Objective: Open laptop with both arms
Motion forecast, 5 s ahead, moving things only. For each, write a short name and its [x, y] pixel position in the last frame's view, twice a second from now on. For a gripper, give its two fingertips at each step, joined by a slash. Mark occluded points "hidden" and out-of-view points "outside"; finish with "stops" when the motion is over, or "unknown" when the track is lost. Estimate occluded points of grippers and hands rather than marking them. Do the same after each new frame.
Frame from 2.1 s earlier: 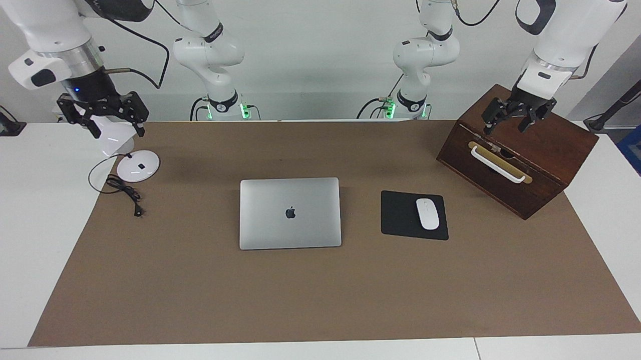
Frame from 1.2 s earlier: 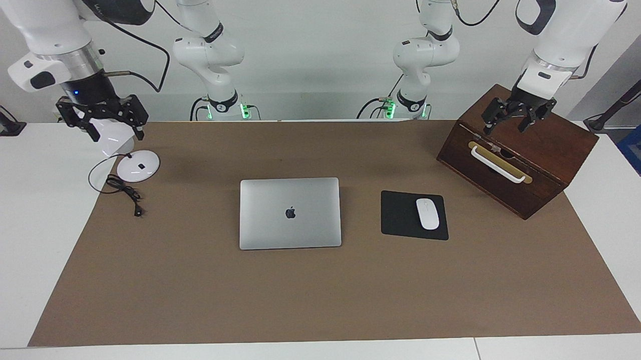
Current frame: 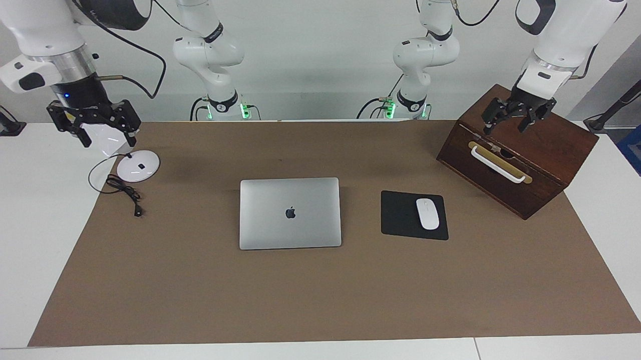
robot's left gripper: [489, 132]/[520, 129] [489, 132]/[521, 129] [489, 133]/[521, 131] [491, 137]/[511, 134] [493, 137]/[493, 137] [476, 147]/[476, 147] [439, 154]/[440, 154] [414, 155]/[414, 156] [389, 158]/[390, 158] [370, 166]/[370, 166] [351, 173]/[351, 173]
robot's right gripper: [89, 145]/[131, 144] [84, 154]/[125, 154] [102, 161]/[140, 159] [118, 165]/[154, 164] [143, 170]/[174, 164] [154, 160]/[181, 151] [173, 149]/[195, 138] [186, 139]/[201, 128] [208, 128]/[210, 122] [222, 123]/[220, 124] [246, 134]/[246, 137]

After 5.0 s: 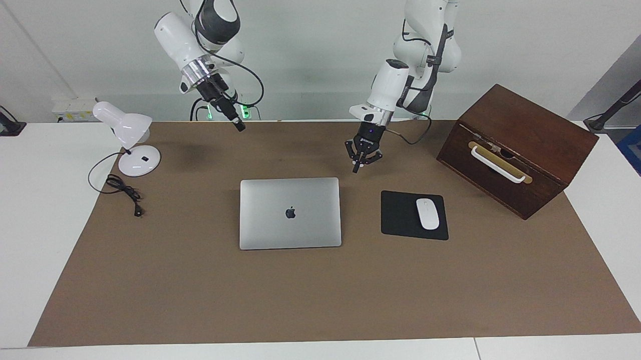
robot's left gripper: [351, 173]/[351, 173] [342, 170]/[342, 170] [340, 174]/[340, 174] [335, 185]/[336, 186] [331, 191]/[331, 191] stops
robot's right gripper: [246, 134]/[246, 137] [254, 147]/[254, 150] [253, 152]/[254, 155] [254, 155]/[256, 158] [258, 163]/[259, 168] [262, 172]/[264, 179] [263, 180]/[266, 188] [266, 183]/[269, 190] [270, 190]/[273, 195] [271, 196]/[274, 201] [262, 207]/[264, 211]

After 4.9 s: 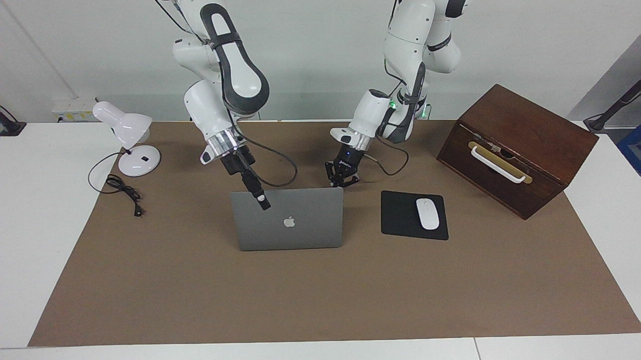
robot's right gripper: [264, 205]/[267, 208] [259, 211]/[261, 214] [257, 218]/[259, 222] [255, 226]/[257, 230] [254, 232]/[256, 237] [254, 233]/[256, 236] [257, 227]/[258, 228] [240, 217]/[247, 212] [201, 210]/[222, 206] [168, 204]/[199, 201] [122, 207]/[164, 201]

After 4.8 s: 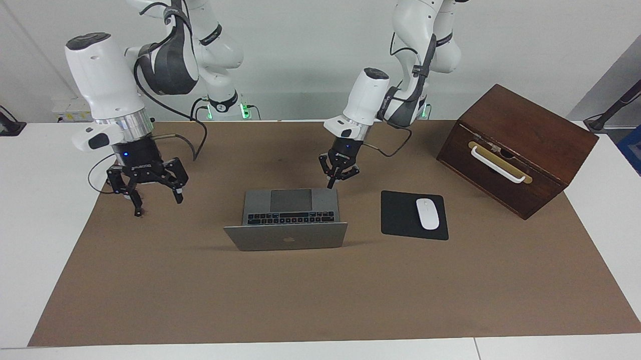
robot's left gripper: [328, 189]/[328, 189] [339, 180]/[339, 180] [362, 174]/[362, 174] [407, 156]/[408, 156] [448, 148]/[457, 148] [469, 142]/[499, 142] [490, 132]/[521, 131] [495, 126]/[527, 125] [489, 132]/[520, 131] [491, 139]/[522, 137] [491, 137]/[522, 136]
robot's right gripper: [142, 206]/[180, 202] [89, 208]/[135, 198] [64, 209]/[111, 197] [49, 189]/[101, 177] [69, 168]/[117, 162] [96, 155]/[137, 155] [107, 152]/[144, 156] [106, 152]/[144, 156] stops

